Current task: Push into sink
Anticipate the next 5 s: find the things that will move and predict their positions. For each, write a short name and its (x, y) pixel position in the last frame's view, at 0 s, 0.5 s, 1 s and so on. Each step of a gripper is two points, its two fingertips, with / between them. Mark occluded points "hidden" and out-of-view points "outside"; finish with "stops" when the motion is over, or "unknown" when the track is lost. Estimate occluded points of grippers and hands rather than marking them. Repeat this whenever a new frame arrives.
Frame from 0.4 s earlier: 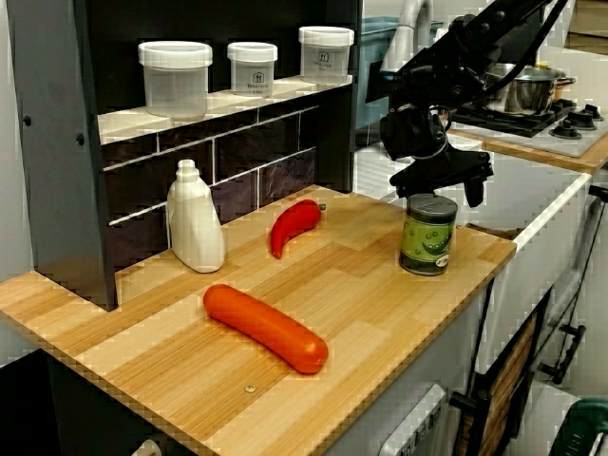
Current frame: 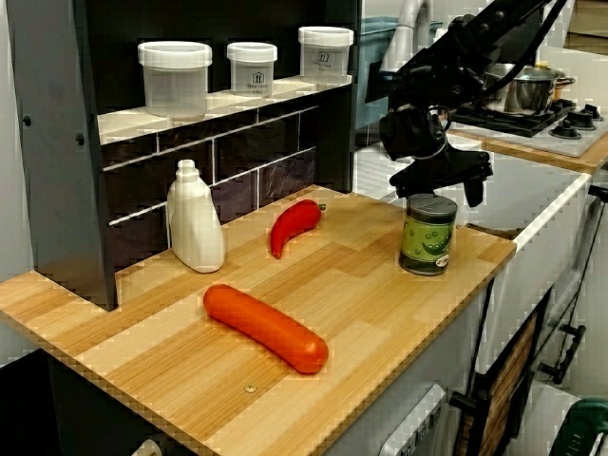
black robot gripper: (418, 216)/(475, 205) (445, 195)/(501, 186) (471, 174)/(526, 167) (471, 155)/(529, 151) (454, 138)/(516, 136) (435, 195)/(500, 199) (425, 240)/(491, 246) (428, 265)/(494, 268) (438, 271)/(484, 273) (452, 271)/(466, 272) (439, 270)/(453, 270)

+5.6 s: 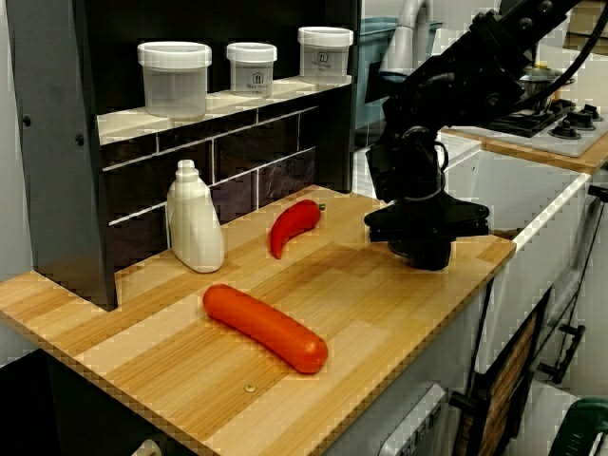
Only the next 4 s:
green tin can: (415, 219) (416, 218) (416, 217) (416, 216) (417, 214) (418, 212) (422, 209) (426, 205) (427, 204)
black robot gripper: (425, 268)/(438, 268) (423, 268)/(436, 268) (421, 269)/(435, 268) (417, 260)/(429, 259) (409, 244)/(421, 244) (406, 231)/(417, 231) (417, 229)/(429, 228) (428, 227)/(440, 226) (425, 231)/(437, 230)

